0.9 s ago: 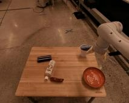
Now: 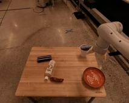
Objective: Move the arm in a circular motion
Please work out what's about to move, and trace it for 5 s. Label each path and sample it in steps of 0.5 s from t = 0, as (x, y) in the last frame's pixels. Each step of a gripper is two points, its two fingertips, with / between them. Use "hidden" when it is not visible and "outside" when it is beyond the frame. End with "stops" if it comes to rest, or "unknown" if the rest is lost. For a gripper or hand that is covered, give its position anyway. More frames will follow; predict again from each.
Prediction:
robot's right gripper: (101, 61)/(86, 54) (101, 61)/(86, 54) (101, 61)/(86, 54) (96, 57)/(81, 51) (80, 54)/(65, 52) (65, 58)/(50, 60) (66, 71)/(49, 76) (86, 77)/(68, 78) (108, 68)/(90, 63) (96, 54)/(81, 49) (70, 51)/(56, 51)

